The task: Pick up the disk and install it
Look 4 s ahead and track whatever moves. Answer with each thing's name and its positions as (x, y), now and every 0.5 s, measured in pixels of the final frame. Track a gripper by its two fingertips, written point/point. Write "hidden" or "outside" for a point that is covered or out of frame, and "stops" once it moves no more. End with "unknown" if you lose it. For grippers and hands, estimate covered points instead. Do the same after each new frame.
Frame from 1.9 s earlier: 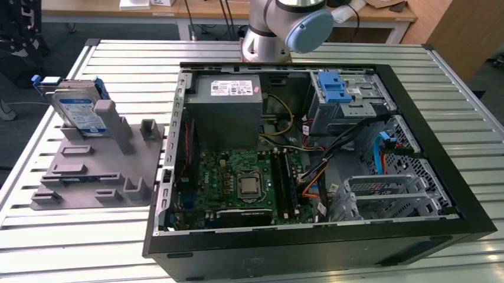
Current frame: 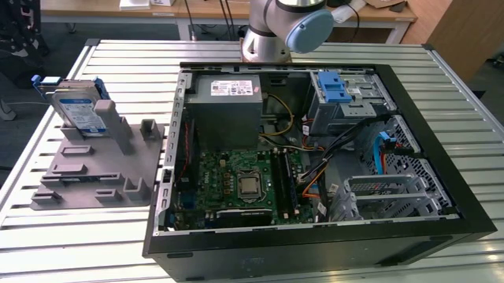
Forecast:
gripper: (39, 66)/(39, 66) (39, 66)/(39, 66) (39, 66)/(39, 67) (40, 67)/(40, 67) (42, 70)/(41, 70) (44, 68)/(40, 73) (47, 64)/(36, 76) stops

